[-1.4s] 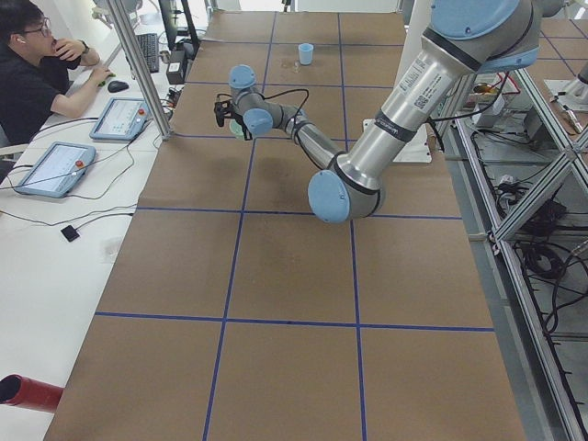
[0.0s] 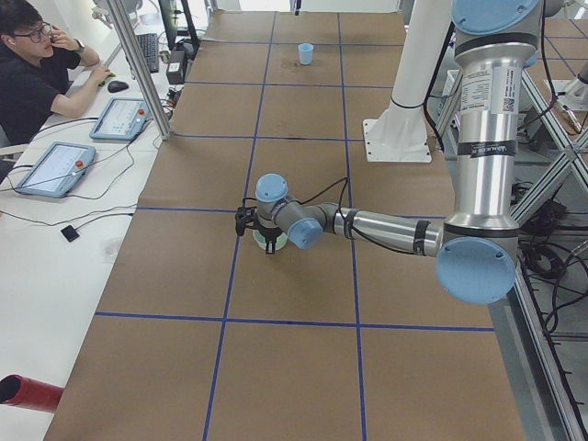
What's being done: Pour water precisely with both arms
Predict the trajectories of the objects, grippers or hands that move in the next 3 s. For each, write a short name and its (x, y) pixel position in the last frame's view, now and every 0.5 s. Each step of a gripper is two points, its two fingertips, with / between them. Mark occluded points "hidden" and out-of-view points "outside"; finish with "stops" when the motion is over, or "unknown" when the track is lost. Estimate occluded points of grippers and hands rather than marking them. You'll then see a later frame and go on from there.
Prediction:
robot's left gripper: (271, 247)/(271, 247) (272, 258)/(272, 252) (259, 262)/(261, 239) (234, 270)/(242, 244) (235, 297)/(244, 268) (253, 317)/(259, 285) (258, 320)/(263, 288)

